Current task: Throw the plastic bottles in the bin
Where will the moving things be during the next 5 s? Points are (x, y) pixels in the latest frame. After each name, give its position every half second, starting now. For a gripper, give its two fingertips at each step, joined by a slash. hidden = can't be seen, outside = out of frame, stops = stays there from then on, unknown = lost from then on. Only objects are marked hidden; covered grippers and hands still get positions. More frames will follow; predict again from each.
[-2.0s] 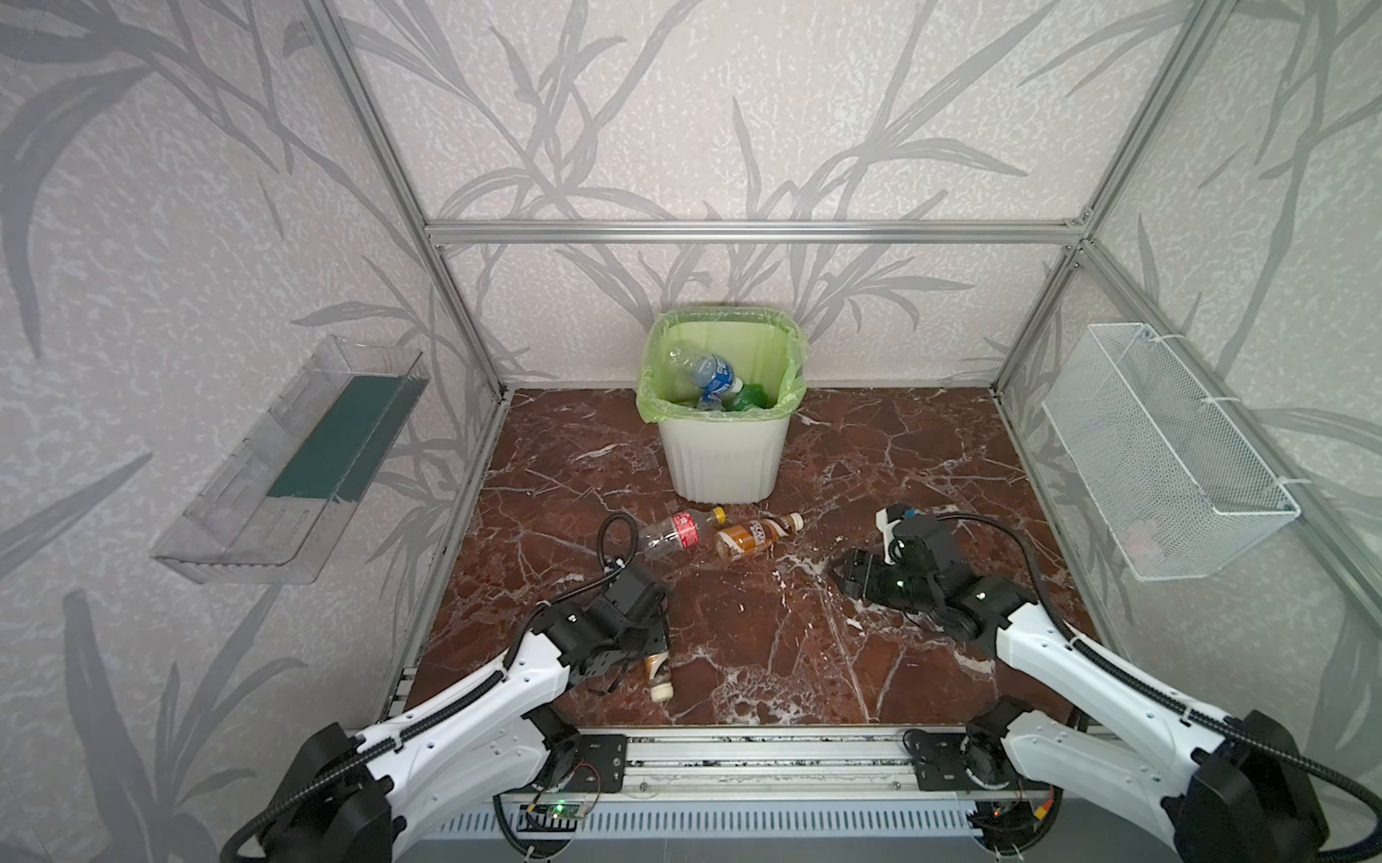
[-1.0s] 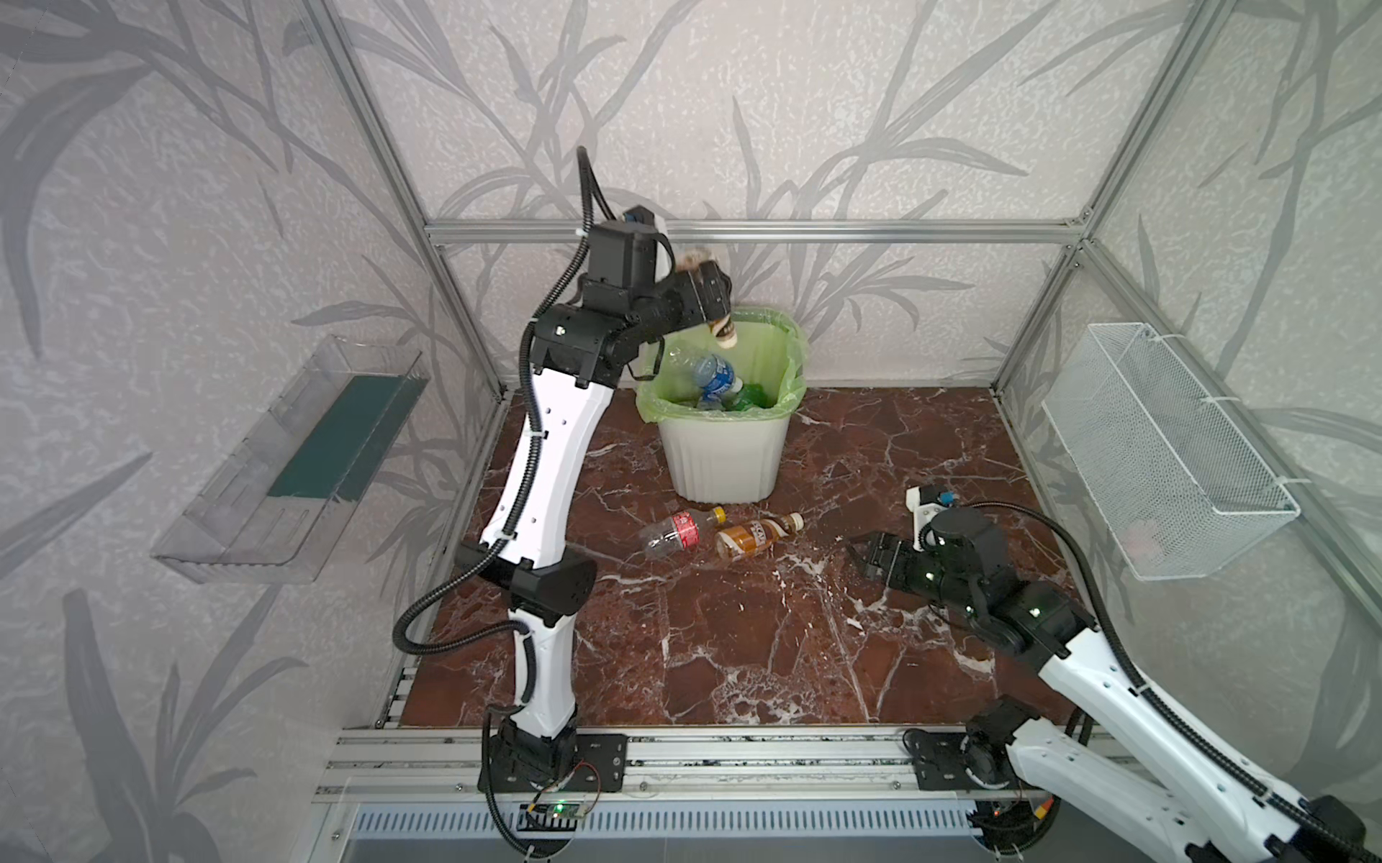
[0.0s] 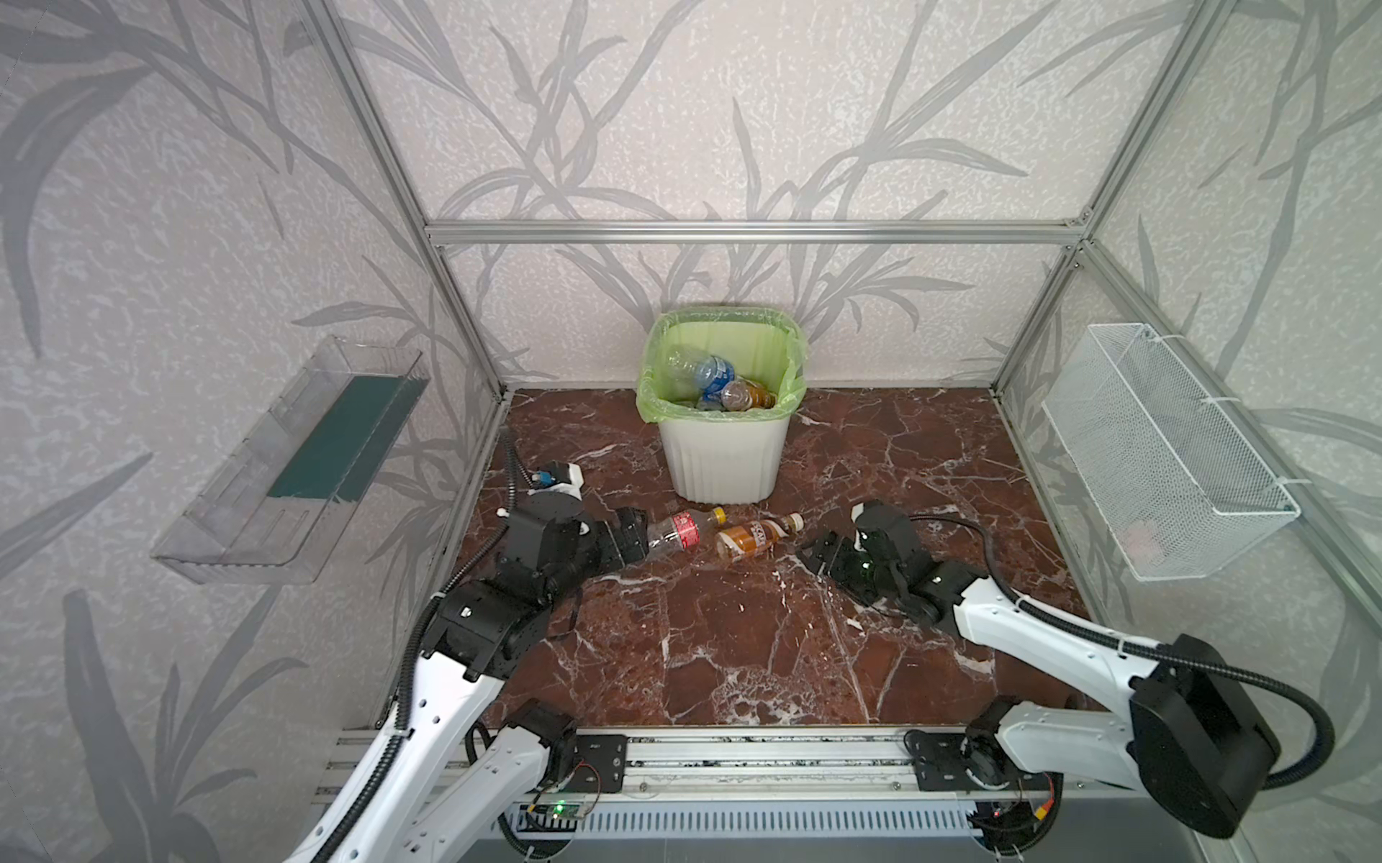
amber drink bottle with cream cap: (756, 535) (756, 535) (756, 535) (782, 548) (818, 585) (836, 470) (792, 432) (747, 394) (739, 386) stops
robot's left gripper: (591, 532)/(645, 515) (592, 543)/(644, 524) (592, 547)/(644, 528) (593, 547)/(645, 528) (603, 550)/(653, 530) (608, 543)/(658, 522) (596, 516)/(647, 493) (597, 541)/(648, 518) (617, 536)/(662, 514) (639, 529)/(675, 509) (652, 534)/(684, 517)
robot's right gripper: (797, 551)/(827, 573) (754, 527)/(780, 555) (738, 524)/(765, 552) (752, 540)/(773, 555) (804, 597)/(827, 601) (818, 488)/(842, 480) (846, 438)/(899, 439) (855, 570)/(898, 576) (837, 572)/(874, 579) stops

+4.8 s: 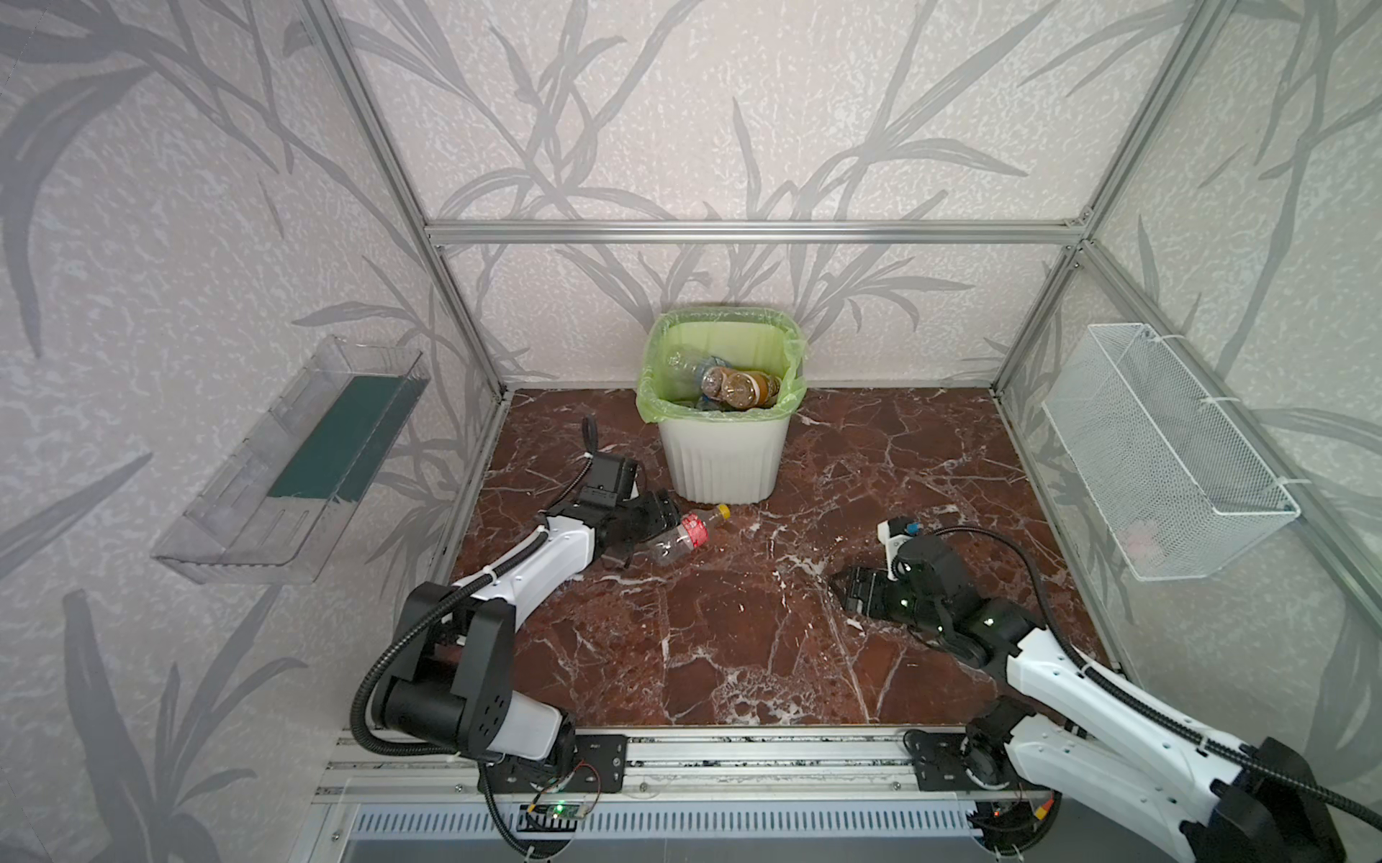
red-label bottle with yellow cap: (687, 537) (708, 547) (720, 553) (712, 557) (680, 583) (635, 621) (631, 609) (632, 582) (679, 402) (741, 336) (767, 350)
robot's left gripper: (648, 530)/(681, 512) (662, 557)/(696, 541) (683, 573)/(725, 560) (707, 579)/(742, 571) (674, 618)/(705, 611) (622, 654)/(670, 637) (620, 648)/(654, 638) (623, 618)/(654, 609) (650, 300)/(703, 284) (613, 422)/(672, 411) (572, 487)/(624, 464)
robot's right gripper: (830, 580)/(867, 587) (830, 582)/(867, 587) (830, 583)/(867, 588) (831, 581)/(869, 586) (832, 580)/(870, 585) (828, 582)/(865, 587) (829, 576)/(865, 581) (827, 578)/(864, 583) (825, 553)/(862, 557) (833, 562)/(871, 567) (836, 555)/(874, 561)

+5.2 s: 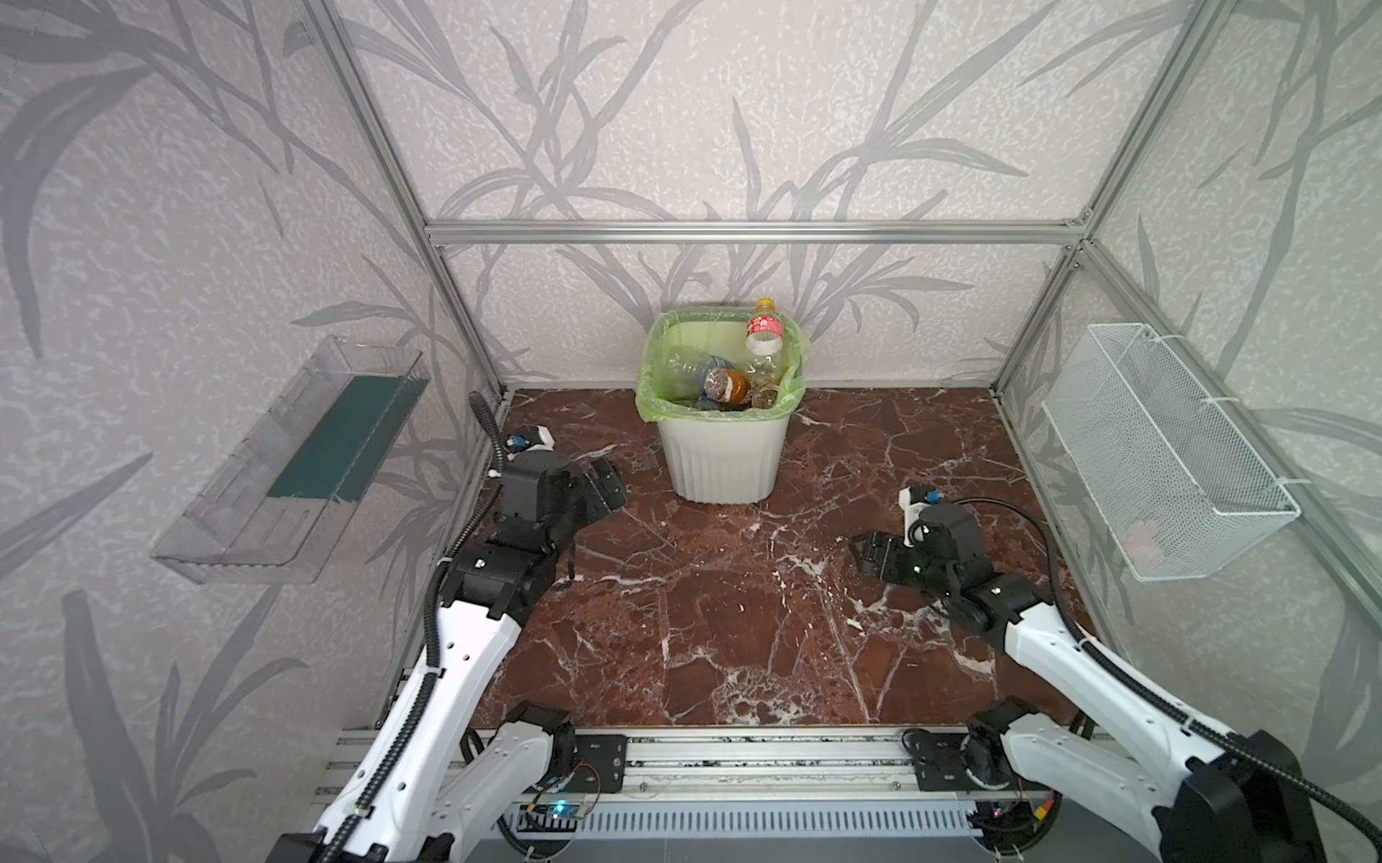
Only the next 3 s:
robot's left gripper: (563, 492)/(614, 466) (528, 510)/(578, 478) (506, 530)/(558, 500) (513, 529)/(565, 508) (536, 506)/(588, 494) stops
robot's right gripper: (852, 540)/(889, 548) (897, 499)/(947, 502) (913, 510)/(966, 515) (895, 497)/(945, 496) stops

